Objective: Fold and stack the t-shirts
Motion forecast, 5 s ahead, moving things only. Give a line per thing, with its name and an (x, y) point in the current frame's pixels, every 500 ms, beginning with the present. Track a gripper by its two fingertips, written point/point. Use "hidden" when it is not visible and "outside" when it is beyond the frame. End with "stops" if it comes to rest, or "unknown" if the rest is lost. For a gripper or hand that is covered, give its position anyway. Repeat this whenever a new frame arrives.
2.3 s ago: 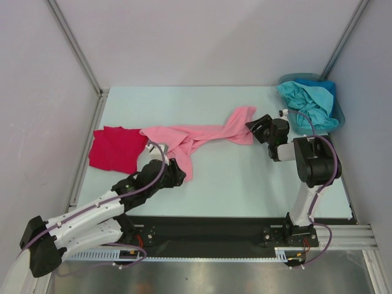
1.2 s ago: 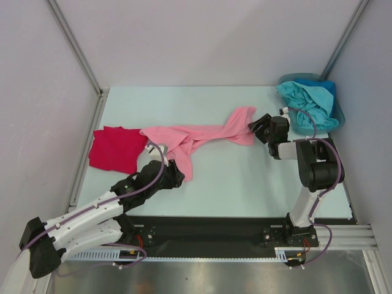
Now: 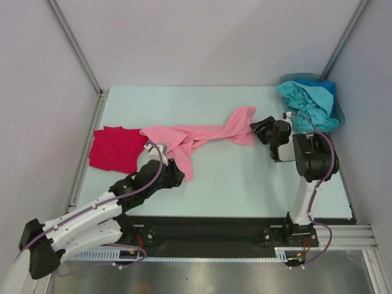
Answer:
pink t-shirt: (201, 135) (202, 135) (202, 136) (203, 137) (208, 129) (214, 122) (213, 125) stops
robot's left gripper: (174, 174)/(183, 174) (174, 175)/(184, 174) (175, 175)/(184, 174) (180, 176)/(189, 177) (181, 178)/(189, 178) (181, 177)/(189, 178) (183, 180)/(192, 180) (182, 178)/(191, 179) stops
robot's right gripper: (252, 124)/(257, 131) (254, 127)/(254, 128) (256, 122)/(256, 122) (265, 123)/(265, 123) (265, 108)/(265, 108) (258, 69)/(258, 69) (249, 71)/(260, 82) (250, 96)/(262, 107) (269, 112)/(280, 126) (257, 117)/(265, 129) (250, 119)/(255, 125)

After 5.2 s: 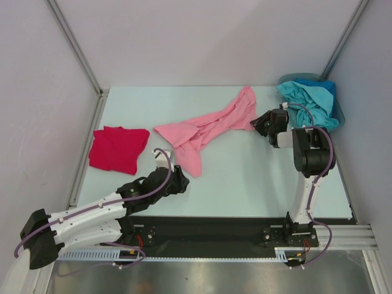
pink t-shirt: (213, 127) (213, 127) (215, 126) (216, 126) (217, 125) (218, 124) (217, 127) (216, 131) (215, 142) (214, 147) (216, 150)
robot's left gripper: (179, 180)/(188, 180) (179, 181)/(188, 181) (186, 176)/(196, 176) (193, 167)/(202, 168) (197, 167)/(203, 167) (186, 165)/(186, 165) (155, 159)/(155, 159) (137, 156)/(137, 156) (147, 172)/(147, 172) (148, 177)/(148, 177) (142, 176)/(142, 176)
robot's right gripper: (251, 122)/(254, 125) (256, 121)/(256, 121) (260, 121)/(260, 121) (261, 122)/(261, 122) (261, 123)/(261, 123) (262, 124)/(262, 124) (272, 125)/(272, 125) (283, 128)/(283, 128) (285, 144)/(285, 144) (279, 161)/(279, 161) (290, 167)/(290, 167)

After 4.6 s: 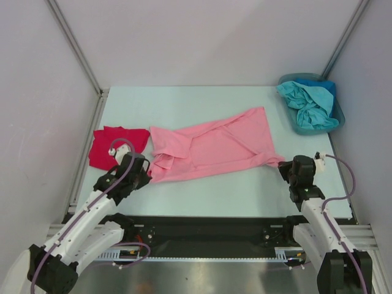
pink t-shirt: (214, 148) (216, 151) (216, 154) (214, 157) stops
robot's left gripper: (147, 177)/(147, 177) (141, 174)/(141, 174) (141, 177)/(142, 176) (141, 179)/(149, 173) (163, 169)/(170, 165) (171, 160)/(177, 157) (168, 163)/(175, 160) (168, 170)/(175, 166) (172, 162)/(179, 159) (174, 159)/(174, 159) (174, 123)/(174, 123)
robot's right gripper: (281, 163)/(281, 163) (292, 167)/(292, 167) (291, 167)/(292, 169) (286, 164)/(288, 168) (270, 153)/(272, 155) (272, 151)/(274, 152) (271, 150)/(272, 152) (273, 150)/(274, 151) (273, 151)/(274, 152) (272, 154)/(272, 154) (269, 153)/(269, 153)

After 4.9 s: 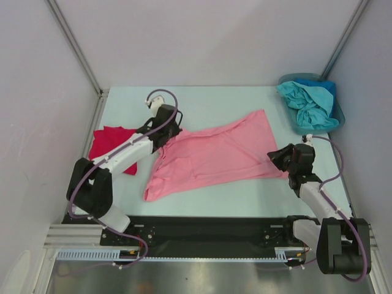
pink t-shirt: (213, 156) (206, 154) (205, 149) (203, 148) stops
robot's left gripper: (175, 128)/(175, 128) (167, 114)/(167, 114) (166, 95)/(166, 95) (158, 103)/(167, 99) (164, 123)/(173, 119) (170, 157)/(179, 154) (166, 164)/(175, 162) (169, 166)/(177, 165) (164, 165)/(172, 165) (163, 168)/(171, 168) (168, 170)/(174, 170)
robot's right gripper: (269, 153)/(269, 153) (272, 149)/(272, 149) (270, 154)/(270, 154) (270, 154)/(270, 154) (266, 148)/(272, 156) (267, 146)/(274, 153) (267, 148)/(274, 156) (269, 150)/(276, 157) (271, 150)/(277, 157) stops

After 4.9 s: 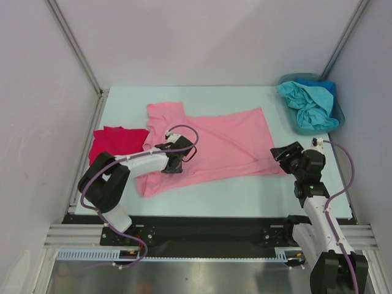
pink t-shirt: (202, 147) (202, 147) (202, 147) (202, 147) (203, 148) (204, 149) (202, 154) (202, 156) (202, 157) (202, 157) (200, 161)
robot's left gripper: (168, 170)/(174, 170) (165, 169)/(171, 169) (165, 169)/(166, 169) (165, 170)/(165, 170) (176, 168)/(176, 168) (191, 193)/(191, 193) (177, 215)/(177, 215) (172, 220)/(172, 220) (174, 222)/(174, 222) (176, 229)/(176, 229) (171, 223)/(186, 224)
robot's right gripper: (272, 149)/(278, 156) (274, 151)/(280, 158) (274, 151)/(280, 158) (271, 153)/(277, 160) (266, 154)/(272, 161) (266, 154)/(272, 161) (263, 151)/(269, 158) (271, 145)/(277, 153) (281, 145)/(287, 154) (284, 147)/(290, 157) (282, 149)/(288, 159)

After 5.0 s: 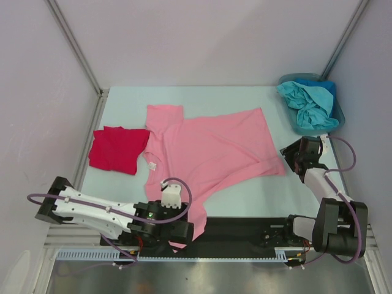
robot's left gripper: (171, 221)/(186, 223) (172, 199)/(186, 199) (177, 195)/(190, 196) (179, 196)/(191, 197) (180, 197)/(192, 197) (189, 196)/(201, 198) (191, 195)/(203, 197) (190, 194)/(201, 196) (188, 194)/(200, 196) (186, 155)/(197, 153) (174, 112)/(180, 107)
robot's right gripper: (282, 150)/(288, 160) (280, 157)/(287, 166) (278, 162)/(283, 170) (280, 166)/(280, 166) (279, 151)/(279, 151) (283, 156)/(283, 156) (286, 173)/(286, 173) (287, 170)/(296, 184) (276, 161)/(285, 173) (265, 115)/(274, 127) (268, 108)/(277, 118)

